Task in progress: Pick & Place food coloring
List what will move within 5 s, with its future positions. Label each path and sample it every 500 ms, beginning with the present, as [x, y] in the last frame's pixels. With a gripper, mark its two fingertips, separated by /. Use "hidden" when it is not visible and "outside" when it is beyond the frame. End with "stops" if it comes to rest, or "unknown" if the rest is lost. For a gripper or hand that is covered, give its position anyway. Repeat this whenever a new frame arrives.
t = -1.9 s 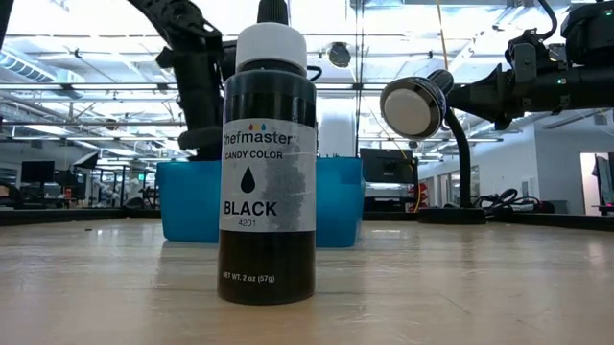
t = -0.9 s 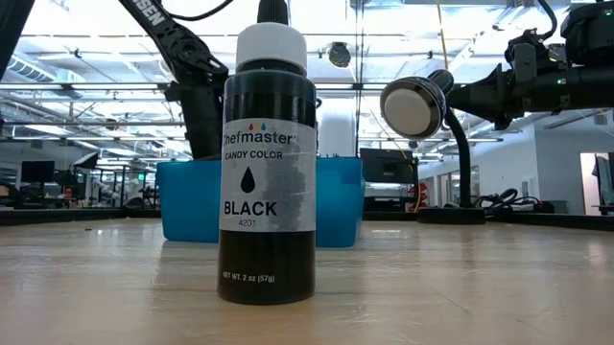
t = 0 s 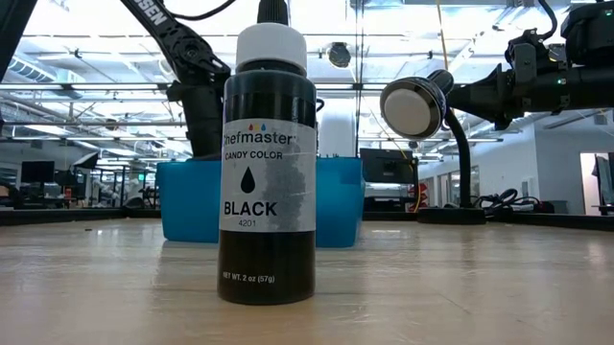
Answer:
blue plastic bin: [261, 201] [261, 201] [261, 201] [263, 201] [268, 186] [273, 182] [294, 199] [298, 203] [294, 203] [289, 203] [278, 203]
robot's left gripper: [233, 226]/[232, 227] [231, 179]/[230, 181] [242, 153]/[238, 154] [235, 167]/[229, 167] [245, 189]/[240, 189] [236, 194]/[231, 194] [252, 166]/[247, 165] [270, 148]/[266, 148] [280, 180]/[279, 180] [272, 199]/[271, 199] [268, 217]/[267, 217]

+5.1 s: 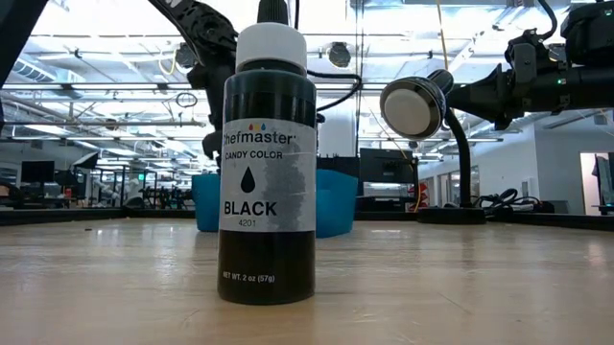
robot's left gripper: [268, 217]/[266, 218] [284, 180]/[282, 175] [302, 90]/[287, 73] [265, 77]/[242, 55] [257, 35]/[225, 1] [243, 6]/outside [262, 32]/outside [246, 68]/[242, 64] [230, 102]/[236, 107] [209, 144]/[218, 146] [227, 170]/[233, 174]

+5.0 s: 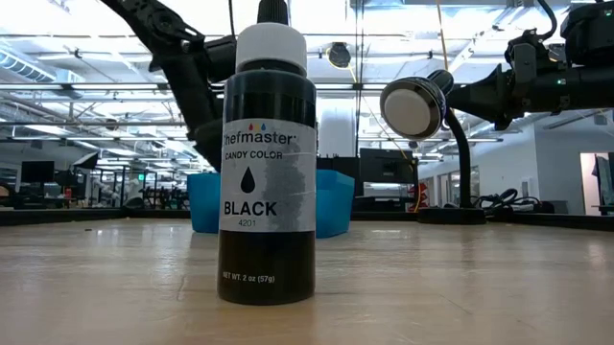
blue plastic bin: [271, 203] [271, 203] [259, 202] [277, 201] [287, 200] stops
robot's left gripper: [227, 170]/[233, 174] [249, 179]/[257, 181] [254, 201]/[262, 203] [261, 203]/[263, 204] [266, 191]/[266, 196] [235, 171]/[239, 173] [232, 192]/[236, 194] [233, 205]/[237, 210] [234, 217]/[238, 222] [233, 218]/[235, 221] [241, 163]/[241, 163]

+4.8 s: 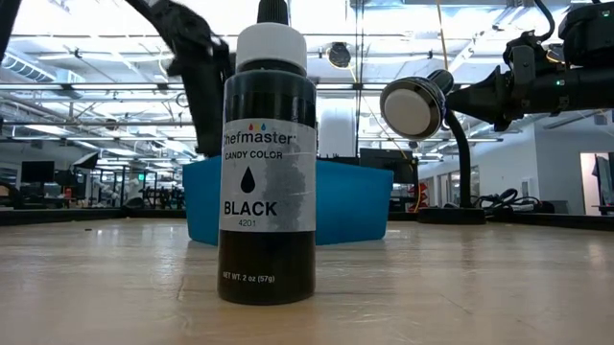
blue plastic bin: [287, 200] [287, 200] [277, 201] [267, 201] stops
robot's left gripper: [236, 198]/[237, 199] [261, 131]/[260, 130] [273, 196]/[272, 197] [271, 213]/[270, 214] [272, 188]/[268, 185] [248, 50]/[247, 34] [158, 54]/[154, 32] [137, 63]/[128, 40] [142, 85]/[134, 62] stops
robot's right gripper: [444, 126]/[444, 130] [444, 126]/[444, 130] [444, 126]/[444, 130] [444, 126]/[444, 130] [444, 126]/[444, 130] [444, 127]/[444, 130] [444, 127]/[444, 130] [444, 127]/[444, 130] [443, 126]/[444, 128] [447, 132]/[450, 127] [453, 79]/[449, 83]

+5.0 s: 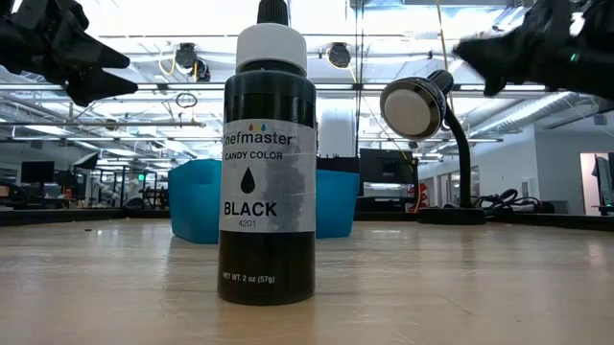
green food coloring bottle: hidden hidden hidden hidden hidden hidden hidden hidden [431, 80] [377, 58] hidden
robot's right gripper: [453, 79]/[449, 83] [453, 69]/[447, 82] outside/[489, 8] outside outside outside outside outside [524, 180]/[530, 186] [345, 35]/[348, 47] [307, 119]/[307, 126]

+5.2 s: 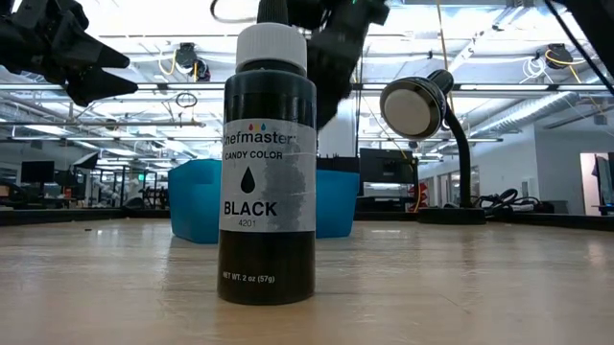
blue plastic bin: [263, 201] [284, 202] [301, 202] [308, 202] stops
robot's right gripper: [302, 155]/[301, 158] [327, 202]/[325, 202] [353, 201]/[351, 202] [342, 201]/[340, 201] [347, 161]/[346, 164] [522, 83]/[527, 95] outside outside outside outside outside

